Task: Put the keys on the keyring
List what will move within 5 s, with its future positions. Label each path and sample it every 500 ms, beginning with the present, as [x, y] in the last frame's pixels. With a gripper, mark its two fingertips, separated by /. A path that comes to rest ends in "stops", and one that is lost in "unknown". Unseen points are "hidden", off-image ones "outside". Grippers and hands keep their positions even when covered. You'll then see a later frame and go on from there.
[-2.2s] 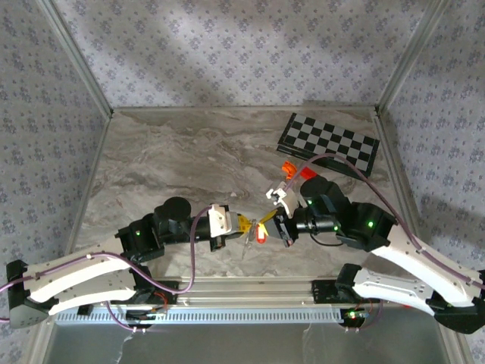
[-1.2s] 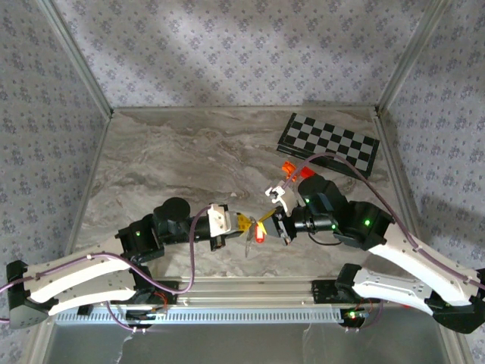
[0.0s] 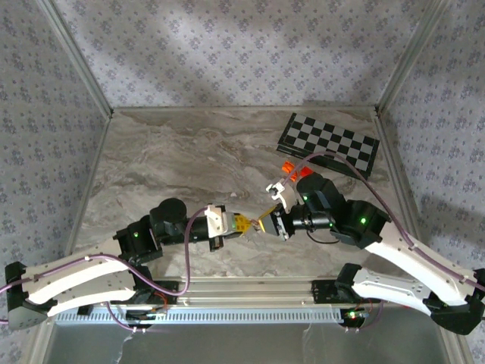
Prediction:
metal keyring plate with rings: [248, 235] [247, 237] [249, 242] [246, 240] [248, 238] [249, 240] [249, 241] [252, 240] [254, 237] [255, 233] [256, 219]
robot's left gripper: [249, 223]/[249, 223] [250, 227]/[250, 227] [249, 228]/[249, 228] [248, 224]/[248, 224] [248, 223]/[248, 223] [248, 222]/[248, 222] [250, 224]/[250, 224] [250, 225]/[250, 225] [251, 226]/[251, 226] [249, 218]/[252, 232] [228, 204]/[240, 227]
robot's right gripper: [259, 221]/[261, 219] [261, 236]/[266, 224] [261, 237]/[264, 225] [255, 245]/[259, 229] [251, 236]/[255, 224] [252, 226]/[253, 225] [253, 229]/[253, 229] [258, 228]/[258, 227] [261, 223]/[261, 222] [262, 220]/[262, 220] [262, 202]/[262, 202]

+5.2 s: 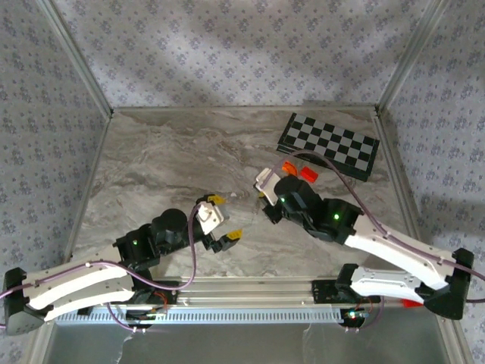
metal keyring plate with rings: [256, 210] [247, 192] [236, 182] [241, 186] [249, 198] [256, 208] stops
robot's left gripper: [224, 202]/[240, 228] [224, 199]/[242, 226] [221, 195]/[240, 222] [220, 192]/[240, 219] [216, 190]/[236, 217] [215, 191]/[235, 218] [213, 191]/[233, 217] [217, 192]/[237, 218] [212, 193]/[234, 215] [170, 184]/[200, 189] [149, 188]/[180, 189]
robot's right gripper: [263, 193]/[263, 193] [253, 170]/[254, 169] [240, 163]/[240, 163] [236, 169]/[237, 169] [249, 193]/[249, 193] [264, 221]/[264, 221] [269, 231]/[269, 231] [272, 235]/[277, 234] [277, 227]/[297, 221] [295, 207]/[322, 203] [325, 188]/[356, 191]

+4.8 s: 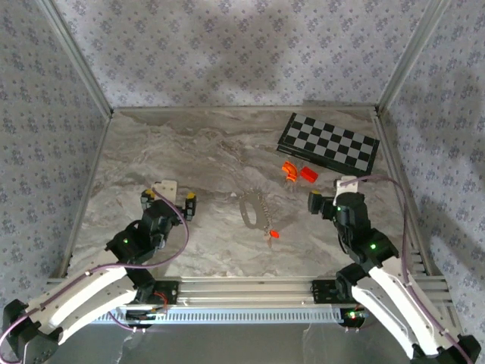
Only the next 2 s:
robot's left gripper: [157, 190]/[187, 193] [142, 187]/[172, 186] [136, 185]/[165, 183] [134, 185]/[162, 182] [136, 174]/[163, 173]
robot's right gripper: [315, 192]/[345, 193] [331, 192]/[361, 196] [332, 195]/[360, 200] [327, 192]/[354, 195] [326, 176]/[353, 179]

